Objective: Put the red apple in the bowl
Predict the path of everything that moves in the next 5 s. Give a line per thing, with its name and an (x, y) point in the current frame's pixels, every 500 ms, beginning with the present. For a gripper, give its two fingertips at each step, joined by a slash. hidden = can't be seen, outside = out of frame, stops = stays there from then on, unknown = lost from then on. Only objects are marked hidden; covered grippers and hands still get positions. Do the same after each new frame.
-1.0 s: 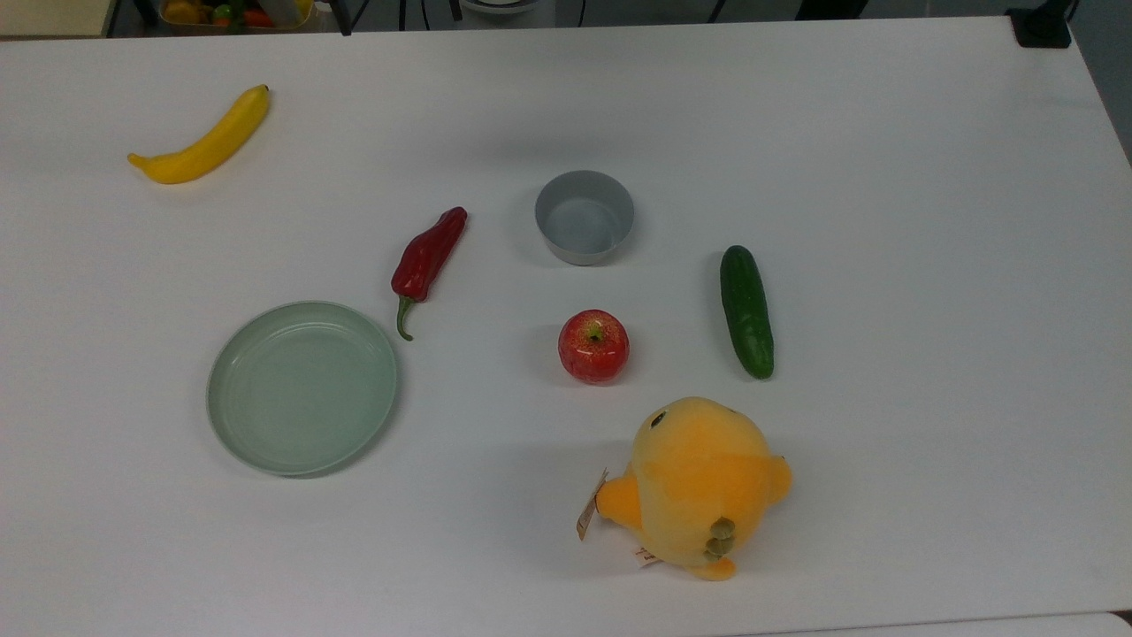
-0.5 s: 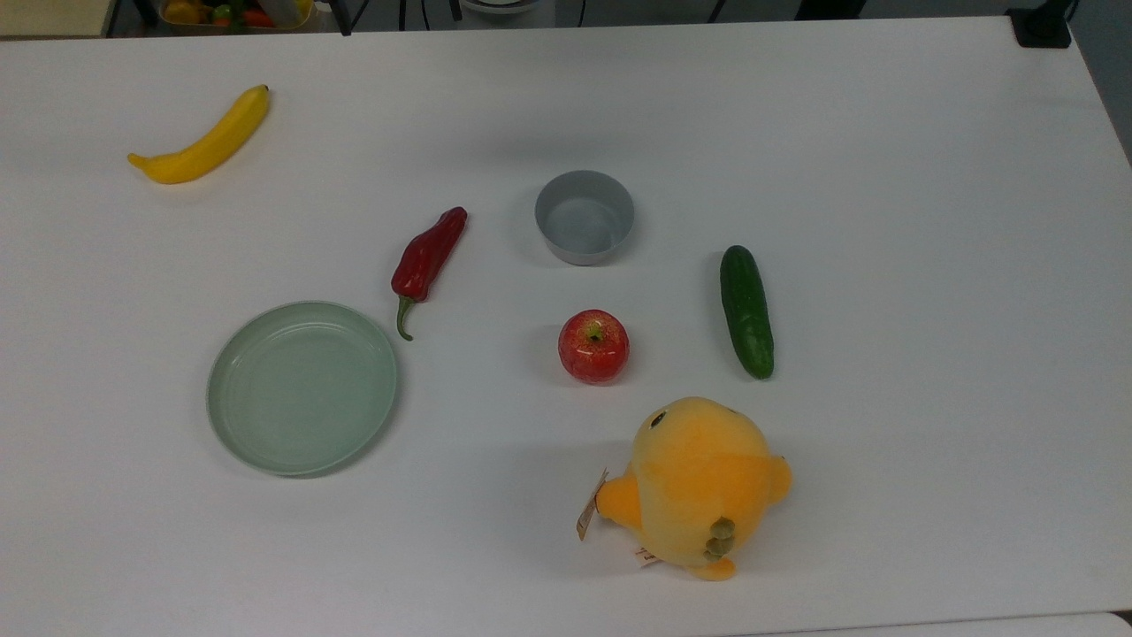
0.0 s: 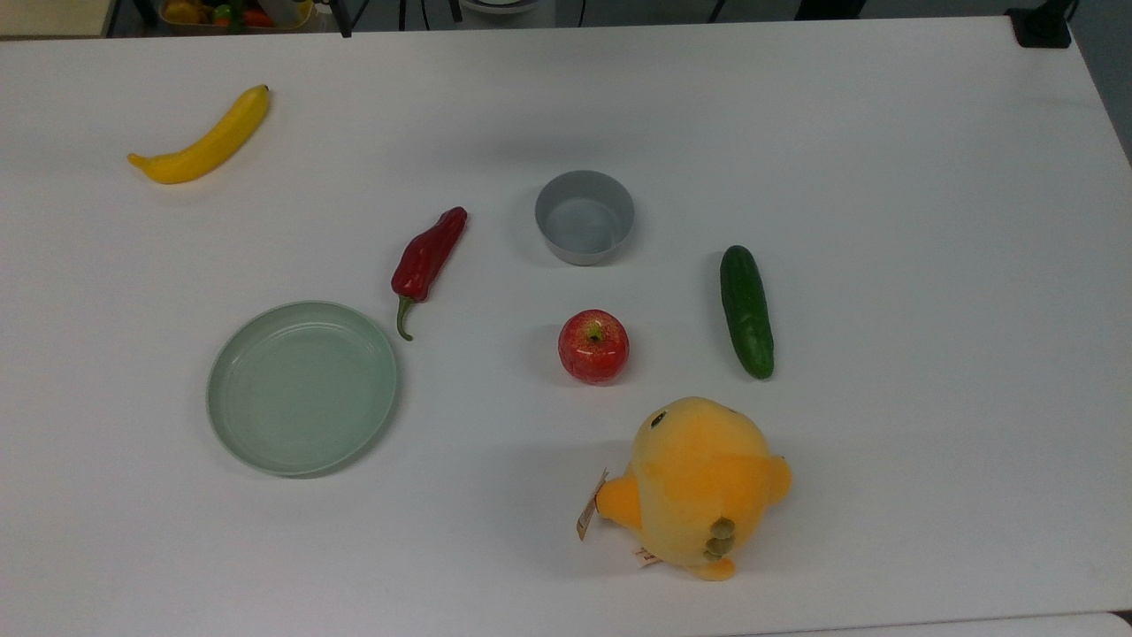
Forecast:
red apple: (594, 347) (594, 347) (594, 347) (594, 347) (594, 347) (594, 347) (594, 347) (582, 352) (580, 343) (558, 252) (539, 124)
gripper: (351, 31)/(451, 17) (374, 54)/(472, 37) (411, 138)/(507, 119) (485, 221)/(577, 202) (531, 270)/(619, 254) (546, 324)/(628, 311) (549, 340)/(627, 327) (551, 346)/(609, 336) (549, 343)/(609, 334) (522, 241)/(589, 236) (492, 96)/(563, 95)

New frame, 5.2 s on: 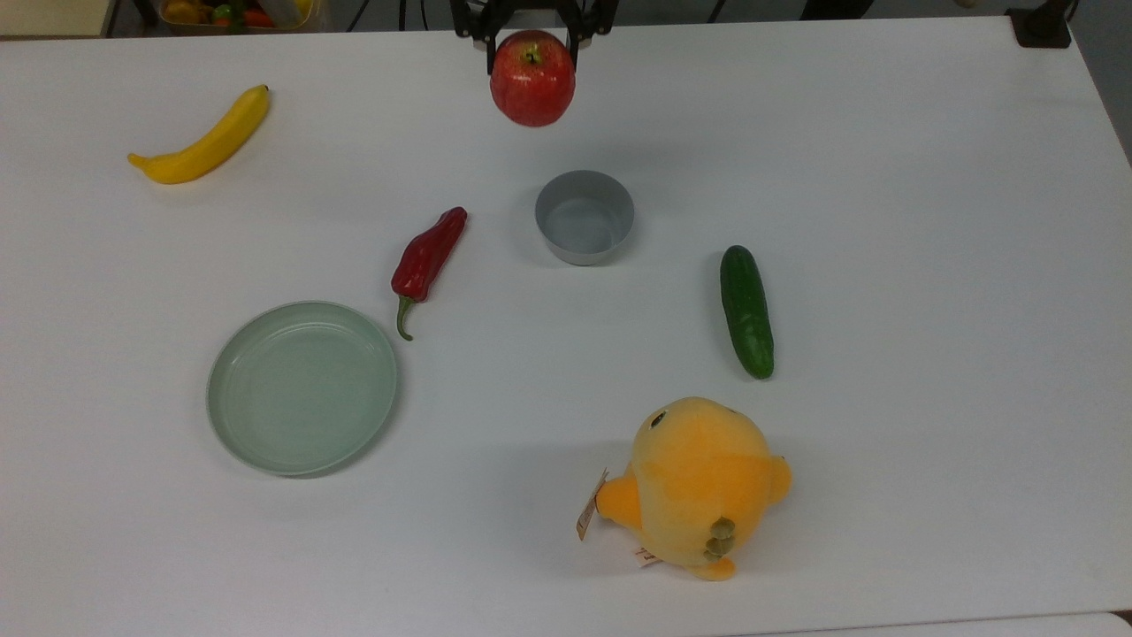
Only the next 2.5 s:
red apple: (532, 78) (566, 84) (585, 159) (590, 206) stops
gripper: (494, 67)/(564, 65) (535, 76)/(595, 71) (556, 159)/(613, 154) (562, 198)/(616, 192) (553, 197)/(623, 192) (549, 182)/(624, 178)

